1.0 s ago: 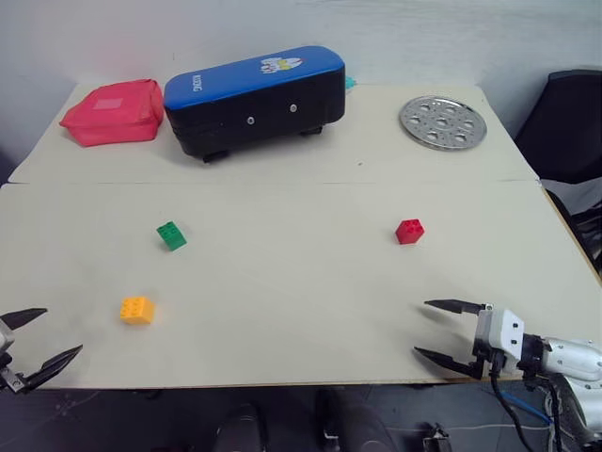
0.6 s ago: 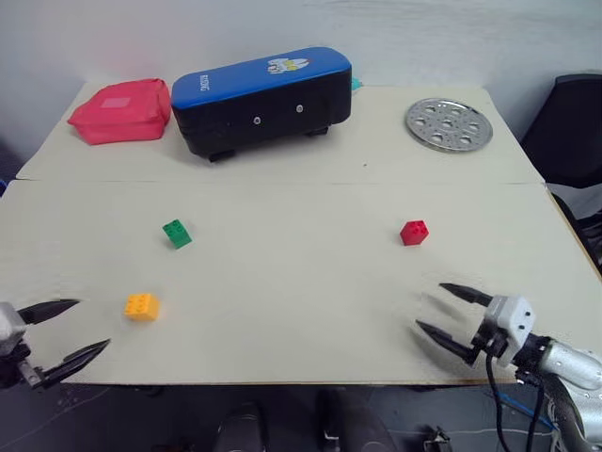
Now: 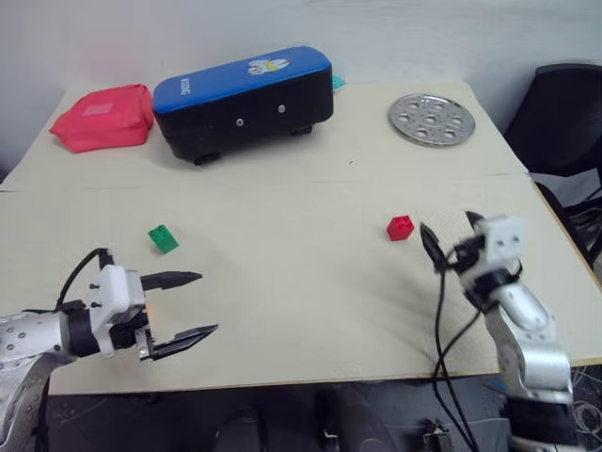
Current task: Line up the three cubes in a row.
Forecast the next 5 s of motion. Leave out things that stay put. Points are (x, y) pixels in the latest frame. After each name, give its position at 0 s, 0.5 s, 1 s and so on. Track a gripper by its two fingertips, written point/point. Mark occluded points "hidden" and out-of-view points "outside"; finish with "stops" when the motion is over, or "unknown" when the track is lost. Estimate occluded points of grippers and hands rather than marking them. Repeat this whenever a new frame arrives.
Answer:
red toy brick: (400, 228) (404, 227) (367, 255) (315, 297) (314, 298) (316, 297) (319, 298) (323, 297) stops
green toy brick: (163, 239) (160, 239) (160, 239) (163, 238) (161, 239) (166, 236) (167, 235) (174, 232) (185, 230) (228, 226) (269, 296)
left gripper: (202, 276)/(218, 326) (212, 277)/(229, 326) (207, 280)/(224, 330) (206, 283)/(222, 333) (169, 293)/(189, 338) (28, 327)/(53, 357) (80, 238)/(110, 262) (155, 211)/(178, 236) (185, 217)/(201, 238) (235, 216)/(242, 239) (276, 285)/(279, 310)
right gripper: (467, 211)/(420, 223) (408, 217)/(393, 230) (356, 245)/(352, 266) (301, 284)/(303, 310) (310, 271)/(312, 313) (367, 260)/(362, 306) (362, 240)/(353, 291) (374, 242)/(359, 292) (383, 250)/(367, 301) (392, 255)/(377, 306) (388, 266)/(379, 320)

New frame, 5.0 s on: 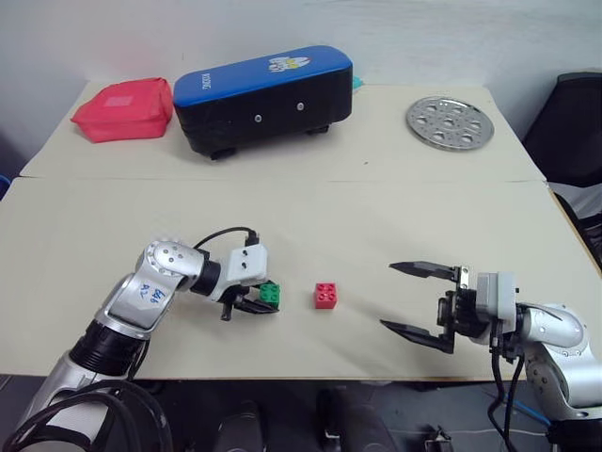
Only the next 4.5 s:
yellow toy brick: hidden hidden hidden (141, 304) (145, 303) (146, 302) (174, 302) (197, 302) (204, 302) (210, 301)
left gripper: (276, 285)/(279, 310) (284, 284)/(286, 309) (229, 284)/(238, 318) (78, 309)/(114, 332) (65, 309)/(113, 326) (115, 303)/(166, 302) (171, 294)/(193, 306) (201, 288)/(204, 315) (197, 283)/(197, 319) (193, 279)/(191, 322)
right gripper: (388, 266)/(379, 320) (385, 258)/(374, 314) (377, 265)/(369, 320) (358, 265)/(355, 323) (353, 271)/(353, 332) (354, 275)/(355, 337) (359, 277)/(359, 336) (370, 278)/(368, 335) (376, 279)/(374, 337) (383, 281)/(380, 339)

